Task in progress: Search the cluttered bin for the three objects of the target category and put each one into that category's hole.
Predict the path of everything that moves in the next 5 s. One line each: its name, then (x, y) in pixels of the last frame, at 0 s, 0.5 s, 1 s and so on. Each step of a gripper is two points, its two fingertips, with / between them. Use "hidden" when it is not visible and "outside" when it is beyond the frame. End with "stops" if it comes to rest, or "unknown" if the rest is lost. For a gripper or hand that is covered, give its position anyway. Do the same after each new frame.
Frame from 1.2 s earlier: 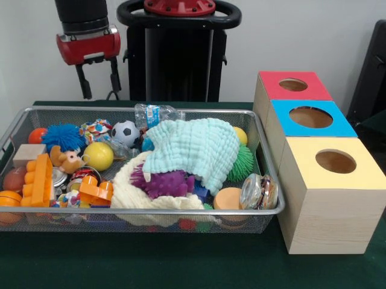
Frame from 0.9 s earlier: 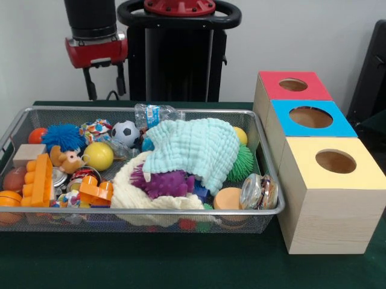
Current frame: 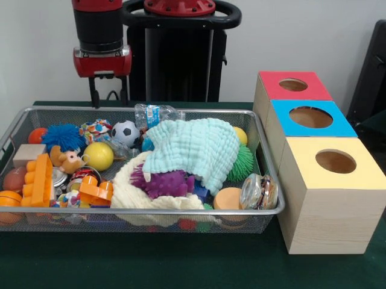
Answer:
crumpled clear plastic: (120, 149) (120, 150) (122, 150) (124, 150) (121, 149) (121, 149) (121, 149) (125, 144) (123, 141) (118, 148) (118, 148)
gripper: (119, 106)/(98, 107) (111, 115)/(91, 116) (104, 144)/(84, 145) (108, 147)/(88, 149) (111, 139)/(91, 141) (106, 139)/(87, 141) (116, 139)/(96, 141) (145, 135)/(124, 139) (138, 132)/(138, 132) (130, 128)/(130, 128) (135, 127)/(125, 128)

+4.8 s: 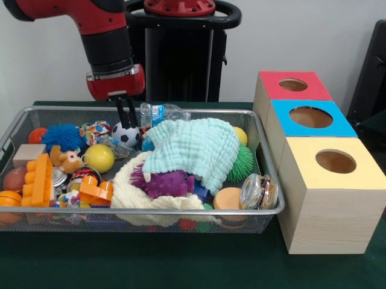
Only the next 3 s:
gripper: (131, 127)/(128, 128) (147, 129)/(128, 133) (154, 135)/(135, 140) (148, 134)/(129, 139) (127, 119)/(104, 122) (115, 114)/(91, 116) (105, 116)/(80, 118)

